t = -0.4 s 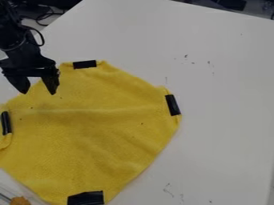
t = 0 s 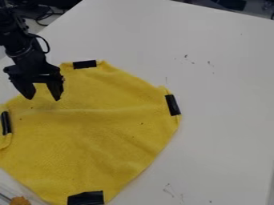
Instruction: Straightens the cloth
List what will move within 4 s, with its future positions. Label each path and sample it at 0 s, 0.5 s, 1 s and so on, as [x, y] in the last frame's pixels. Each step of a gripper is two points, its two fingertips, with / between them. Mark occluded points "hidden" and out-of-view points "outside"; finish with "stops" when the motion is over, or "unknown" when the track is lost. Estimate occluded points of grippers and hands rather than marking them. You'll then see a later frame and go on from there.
yellow cloth with black tape: [84, 131] [84, 129] [84, 128] [83, 127] [83, 126] [82, 124] [80, 113] stops
black robot gripper: [30, 99]/[57, 101] [43, 90]/[68, 92] [56, 80]/[79, 83] [60, 76]/[85, 77] [59, 74]/[84, 74] [58, 70]/[83, 72] [56, 63]/[81, 63] [52, 64]/[78, 65] [60, 60]/[85, 62]

